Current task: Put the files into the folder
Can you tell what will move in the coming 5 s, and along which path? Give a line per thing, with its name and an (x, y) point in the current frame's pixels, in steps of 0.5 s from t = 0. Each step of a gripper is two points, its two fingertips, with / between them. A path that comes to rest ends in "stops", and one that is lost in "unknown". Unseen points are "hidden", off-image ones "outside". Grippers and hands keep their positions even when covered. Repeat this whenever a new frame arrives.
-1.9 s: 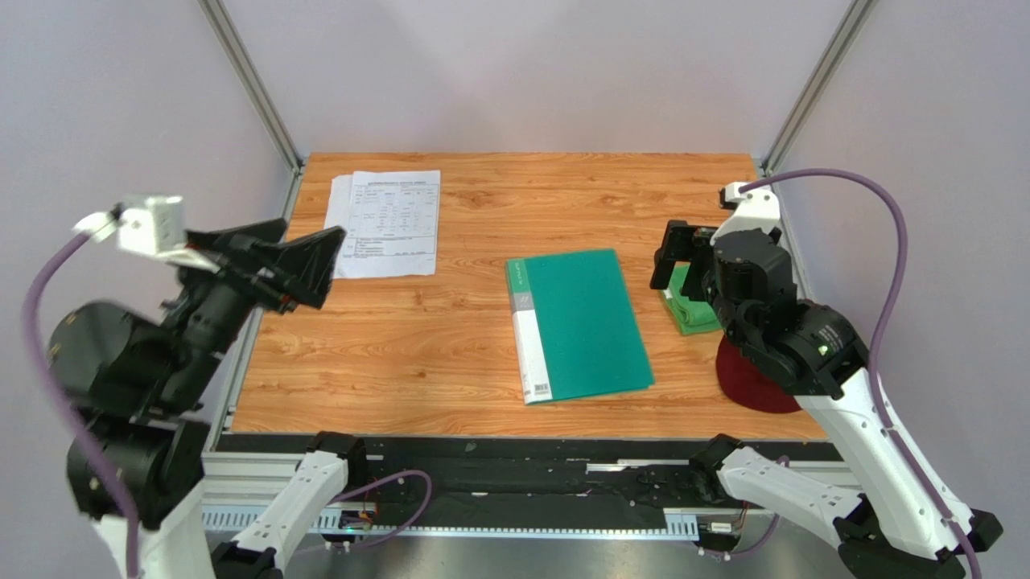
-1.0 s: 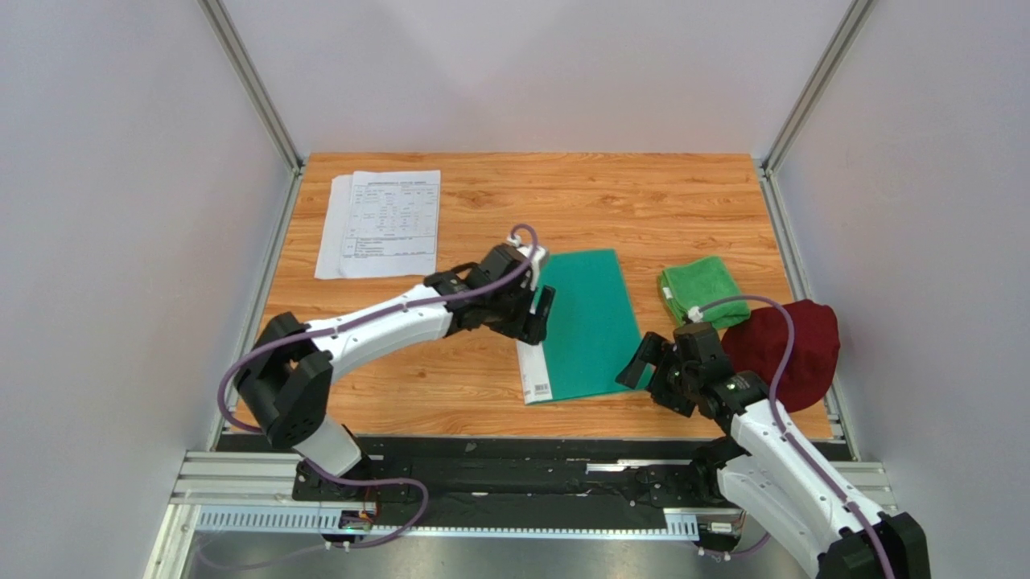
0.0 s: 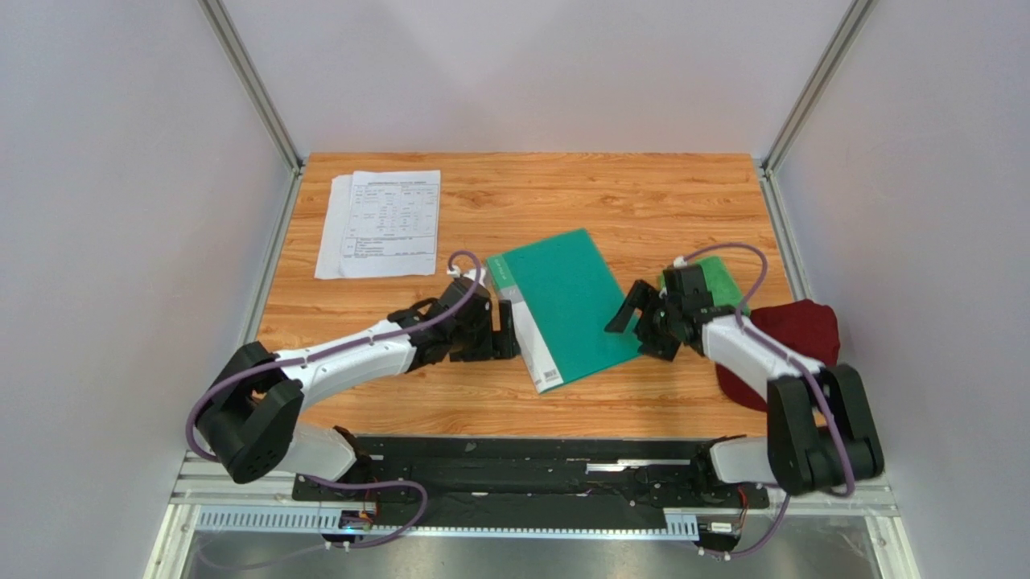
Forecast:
teal folder: (566, 309) (566, 309) (568, 309) (571, 310) (570, 303) (573, 296) (575, 282) (576, 266) (580, 274) (585, 283) (562, 315)
robot's left gripper: (482, 351)/(517, 348) (483, 227)/(514, 222) (491, 256)/(511, 254) (488, 273)/(499, 271) (489, 274)/(497, 273) (484, 272)/(491, 271) (466, 278)/(498, 273) (476, 212)/(500, 182) (506, 219)/(534, 182) (505, 250)/(508, 247) (459, 322)/(459, 322)
robot's right gripper: (607, 328)/(638, 347) (579, 344)/(611, 359) (541, 380)/(559, 394) (563, 374)/(575, 390) (579, 376)/(582, 382) (578, 346)/(581, 351) (572, 331)/(572, 331) (572, 323)/(572, 323) (567, 331)/(567, 331) (561, 337)/(573, 328) (551, 379)/(585, 361)

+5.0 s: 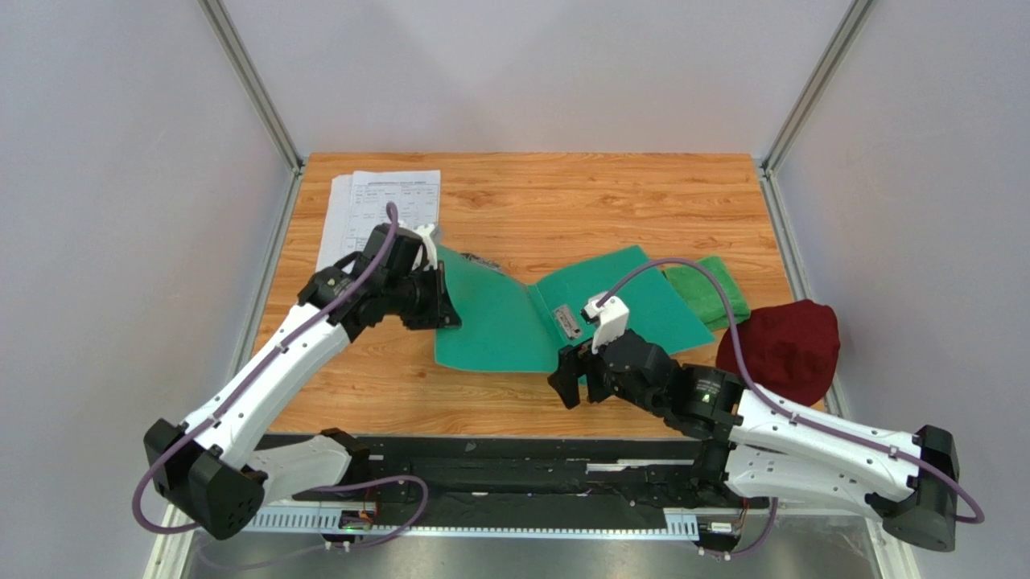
teal folder: (563, 314) (543, 347) (522, 347) (508, 333) (504, 331) (502, 330) (507, 331) (510, 329) (510, 328) (507, 325) (506, 319)
robot's left gripper: (459, 322)/(459, 322) (437, 341)/(437, 341) (417, 350)/(417, 350) (390, 354)/(408, 339) (391, 283)/(411, 271) (470, 320)/(477, 317) (489, 341)/(493, 339) (490, 340)/(494, 338) (490, 340)/(493, 338) (488, 333)/(503, 326) (494, 309)/(503, 306)
robot's right gripper: (551, 379)/(585, 361) (546, 389)/(581, 376) (569, 353)/(596, 355) (560, 332)/(585, 334) (551, 330)/(578, 328) (523, 331)/(531, 332) (518, 348)/(522, 349) (518, 345)/(521, 346) (519, 341)/(519, 341) (522, 336)/(522, 336) (524, 329)/(524, 329)

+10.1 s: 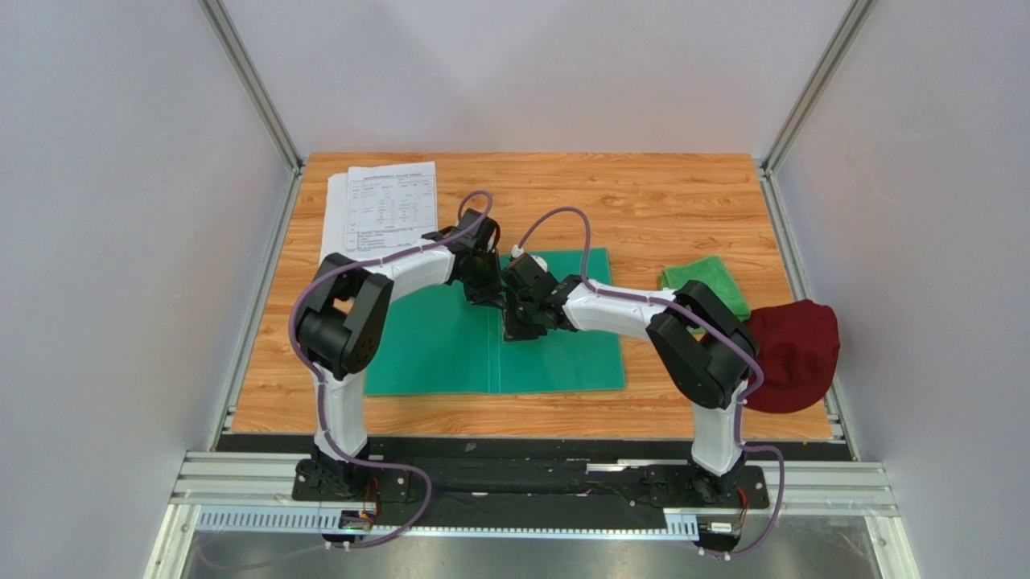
teal folder: (494, 320) (494, 320) (500, 323) (503, 325) (505, 328) (503, 331) (491, 343) (486, 349) (486, 349) (480, 341) (480, 340)
robot's left gripper: (504, 306)/(504, 306) (504, 307)/(504, 307) (505, 308)/(505, 308) (505, 309)/(505, 309) (508, 312)/(508, 312) (508, 313)/(508, 313) (503, 323)/(503, 323) (482, 308)/(499, 306) (460, 359)/(471, 358) (487, 367)/(500, 364) (493, 313)/(508, 308)
robot's right gripper: (512, 339)/(512, 339) (515, 341)/(515, 341) (514, 337)/(514, 337) (520, 342)/(520, 342) (519, 339)/(519, 339) (520, 341)/(520, 341) (515, 309)/(515, 309) (530, 309)/(548, 311) (571, 331)/(589, 333) (564, 294)/(582, 297) (564, 294)/(582, 297)

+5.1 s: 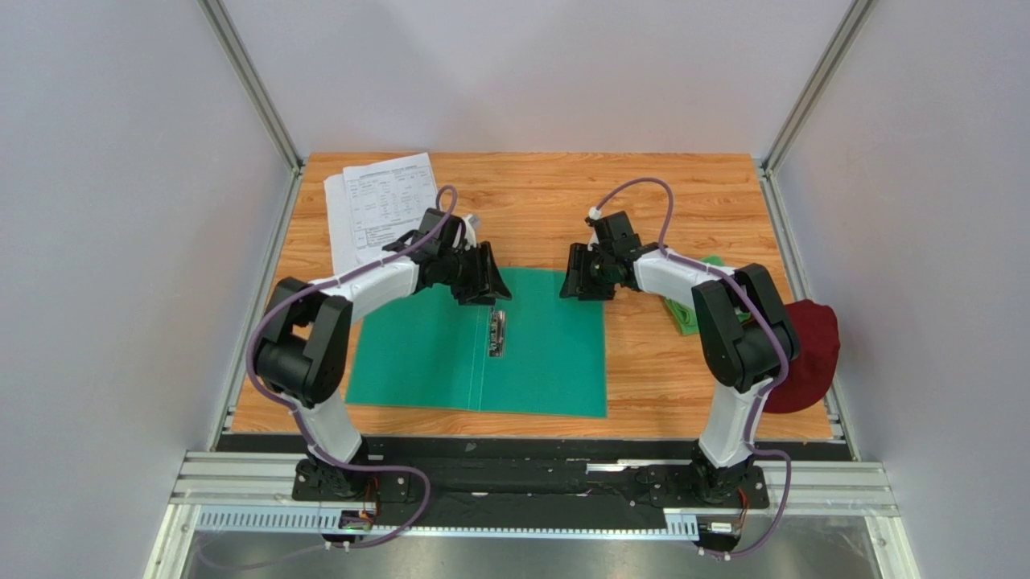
printed paper sheet: (396, 209) (396, 209) (396, 209) (396, 209) (396, 209) (396, 209) (396, 209) (396, 209) (396, 208) (406, 220) (426, 272)
robot's left gripper: (496, 302)/(511, 297) (454, 280)/(487, 270) (344, 293)/(368, 270) (357, 266)/(365, 252) (356, 257)/(362, 246) (353, 258)/(359, 249) (359, 262)/(362, 257) (357, 264)/(362, 258) (359, 258)/(359, 258) (377, 241)/(377, 241) (411, 332)/(411, 332)
robot's right gripper: (564, 294)/(582, 297) (571, 299)/(598, 300) (527, 296)/(556, 297) (514, 276)/(541, 280) (532, 274)/(558, 279) (539, 270)/(565, 275) (547, 263)/(574, 269) (563, 253)/(588, 260) (569, 250)/(595, 257) (528, 285)/(557, 297) (496, 297)/(522, 310)

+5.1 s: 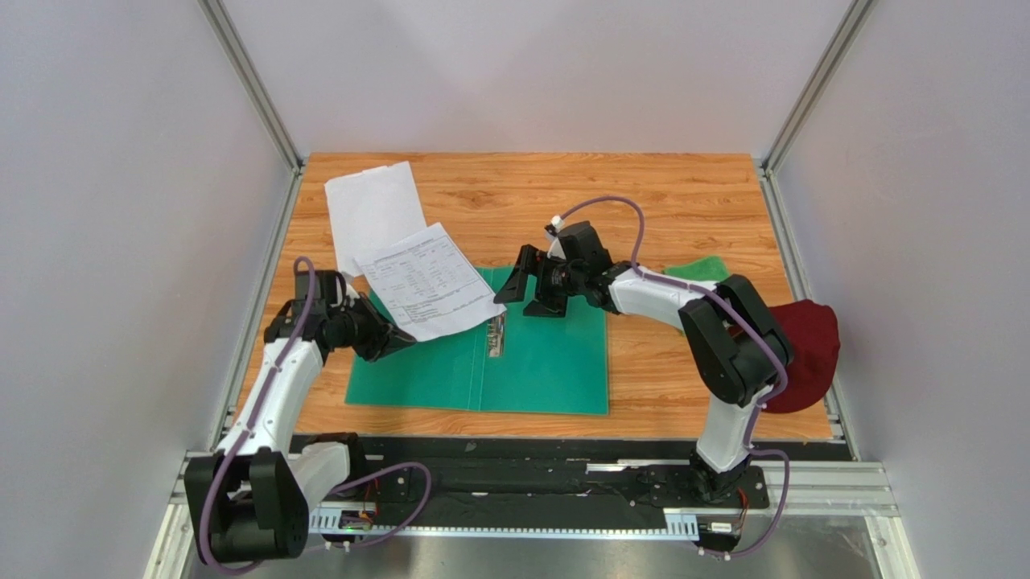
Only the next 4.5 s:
printed paper sheet: (430, 281) (430, 289) (438, 287) (493, 280) (543, 332) (559, 324) (551, 328) stops
robot's left gripper: (413, 339)/(413, 339) (417, 346)/(417, 346) (417, 348)/(417, 348) (396, 312)/(412, 301) (411, 312)/(430, 300) (427, 314)/(447, 303) (432, 315)/(451, 304) (436, 315)/(455, 304) stops
robot's right gripper: (496, 298)/(524, 310) (483, 292)/(508, 292) (467, 284)/(470, 285) (532, 251)/(532, 251) (589, 338)/(589, 338) (602, 336)/(602, 336) (595, 345)/(595, 345) stops

